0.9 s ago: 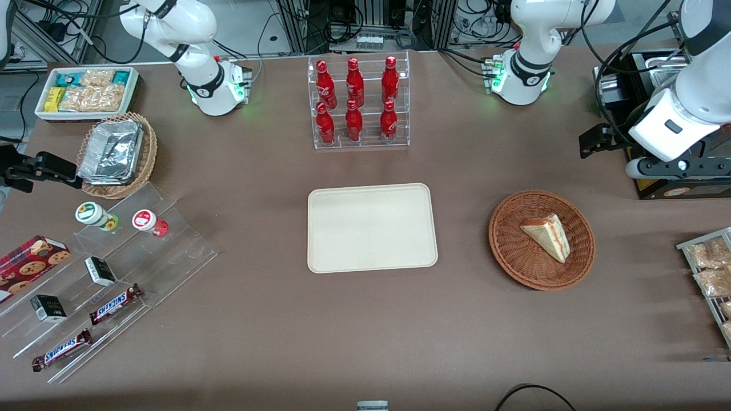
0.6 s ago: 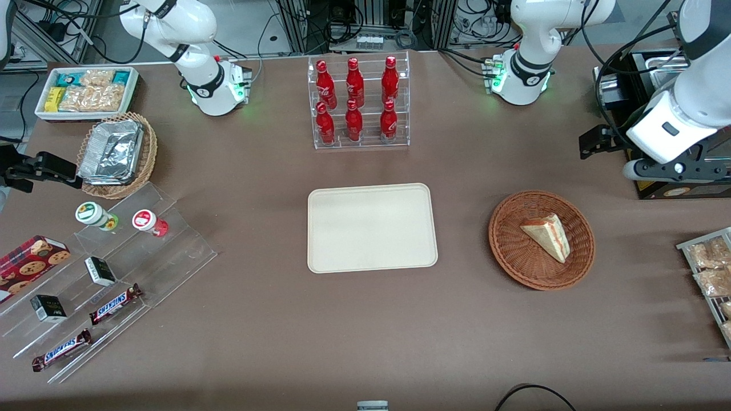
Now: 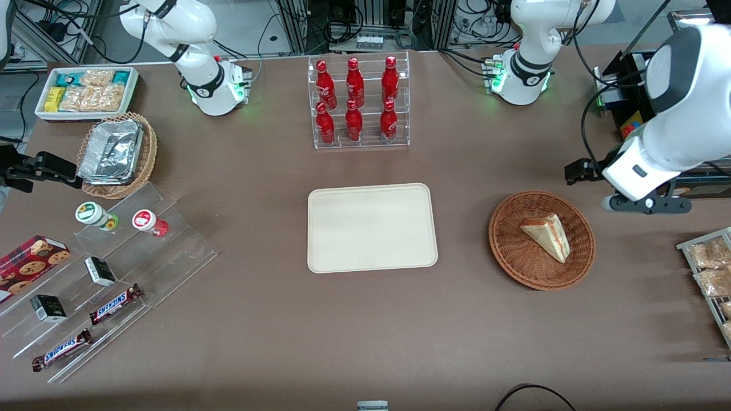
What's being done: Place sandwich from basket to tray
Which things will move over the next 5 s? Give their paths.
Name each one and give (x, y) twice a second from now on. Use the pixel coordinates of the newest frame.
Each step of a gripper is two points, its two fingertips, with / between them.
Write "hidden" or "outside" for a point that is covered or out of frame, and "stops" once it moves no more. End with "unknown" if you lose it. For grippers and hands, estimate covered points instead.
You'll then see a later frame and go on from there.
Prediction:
triangular sandwich: (548, 236) (548, 236) (548, 236) (548, 236) (548, 236) (548, 236) (548, 236) (549, 234) (539, 228) (500, 220) (443, 220)
gripper: (570, 181)/(613, 183) (559, 204)/(597, 204) (557, 215)/(592, 209) (554, 226)/(581, 208) (549, 226)/(575, 208) (544, 231)/(568, 213) (539, 235)/(562, 218) (543, 232)/(553, 224) (543, 221)/(548, 217) (497, 205)/(502, 203) (437, 203)/(443, 203)

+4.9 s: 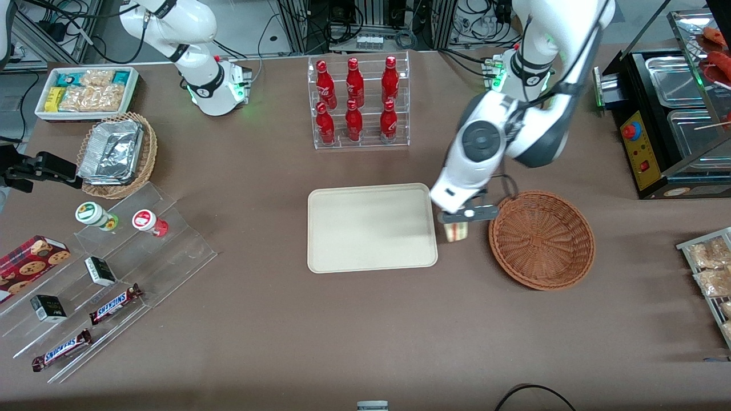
triangular sandwich: (455, 218) (404, 226) (377, 232) (373, 233) stops
gripper: (451, 202)/(457, 201) (397, 211)/(402, 211) (375, 219)/(380, 219) (370, 221)/(375, 221) (364, 220)/(375, 220) (351, 221)/(382, 218) (356, 215)/(391, 214) (413, 222)/(451, 223) (483, 217)/(524, 222) (540, 193)/(582, 199) (573, 160)/(617, 164)

